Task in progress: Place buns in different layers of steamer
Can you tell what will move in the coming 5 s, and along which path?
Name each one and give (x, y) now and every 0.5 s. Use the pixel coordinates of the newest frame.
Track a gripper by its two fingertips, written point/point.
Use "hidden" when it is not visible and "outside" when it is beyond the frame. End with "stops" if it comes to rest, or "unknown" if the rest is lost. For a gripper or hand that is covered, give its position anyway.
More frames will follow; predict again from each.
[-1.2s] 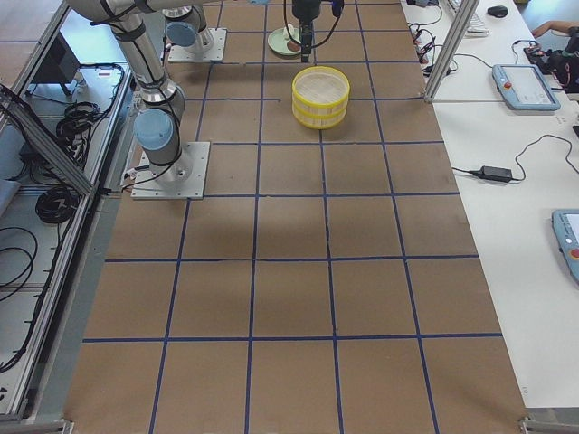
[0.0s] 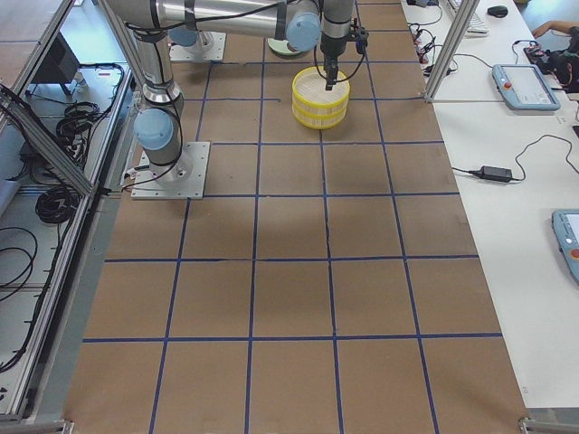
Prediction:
yellow steamer layer (upper tier): (320, 91) (320, 91) (320, 91) (322, 90) (323, 92) (327, 115) (331, 139) (333, 154) (332, 154) (331, 133) (330, 111)
white bun: hidden hidden (288, 31) hidden hidden hidden hidden (316, 26) hidden hidden hidden
right gripper: (328, 90)/(328, 85) (327, 102)/(327, 97) (325, 114)/(325, 109) (325, 113)/(325, 109) (326, 113)/(326, 110) (332, 136)/(332, 132) (339, 158)/(339, 155) (343, 173)/(343, 169) (342, 173)/(342, 169) (338, 152)/(338, 148) (333, 130)/(333, 127)
left gripper: outside outside (289, 29)/(289, 24) (292, 33)/(292, 29) (298, 37)/(298, 33) (305, 34)/(305, 29) (311, 30)/(311, 25) (318, 42)/(318, 38) (324, 82)/(324, 78) (318, 57)/(318, 52) (310, 40)/(310, 36)

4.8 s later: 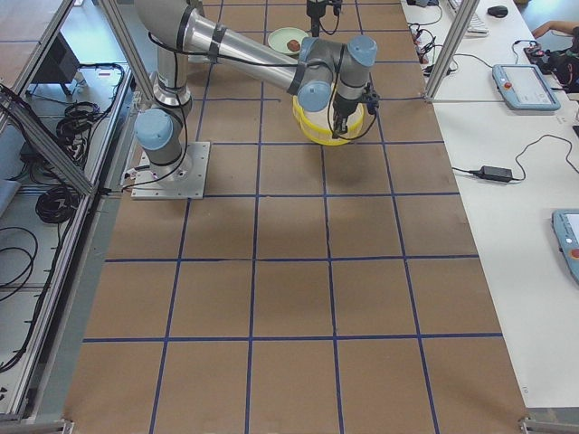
yellow steamer layer (upper tier): (330, 119) (330, 96) (328, 88) (325, 89) (322, 91) stops
brown bun: (293, 45) hidden hidden hidden hidden hidden (316, 17) hidden hidden hidden hidden
right gripper: (336, 138)/(336, 135) (328, 114)/(328, 111) (324, 106)/(325, 103) (322, 107)/(323, 105) (320, 109)/(321, 107) (318, 110)/(319, 108) (318, 111)/(319, 108) (318, 113)/(319, 109) (317, 111)/(318, 107) (314, 99)/(314, 95) (310, 88)/(310, 83)
left gripper: (315, 40)/(315, 35) (300, 40)/(300, 36) (294, 42)/(294, 37) (294, 42)/(294, 38) (299, 37)/(299, 33) (307, 28)/(307, 23) (316, 21)/(316, 16) (322, 34)/(322, 29) (326, 43)/(326, 39) outside outside

